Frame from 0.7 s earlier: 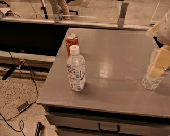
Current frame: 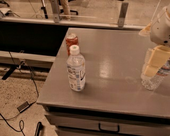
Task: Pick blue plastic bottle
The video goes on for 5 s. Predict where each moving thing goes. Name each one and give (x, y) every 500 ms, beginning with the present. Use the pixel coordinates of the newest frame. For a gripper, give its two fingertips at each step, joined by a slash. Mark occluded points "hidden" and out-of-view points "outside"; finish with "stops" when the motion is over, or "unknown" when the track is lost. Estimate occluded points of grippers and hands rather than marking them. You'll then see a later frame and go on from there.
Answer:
clear plastic bottle with blue and white label: (76, 69) (76, 69) (76, 69) (76, 69) (76, 69) (76, 69) (76, 69) (76, 69) (76, 69) (75, 67) (76, 64)
robot gripper: (139, 34)/(144, 78) (121, 34)/(130, 75) (104, 34)/(115, 71) (97, 38)/(107, 72) (96, 38)/(105, 73) (96, 36)/(104, 73) (91, 38)/(99, 75) (81, 42)/(90, 80) (75, 49)/(81, 79) (73, 54)/(74, 74) (74, 51)/(74, 71)

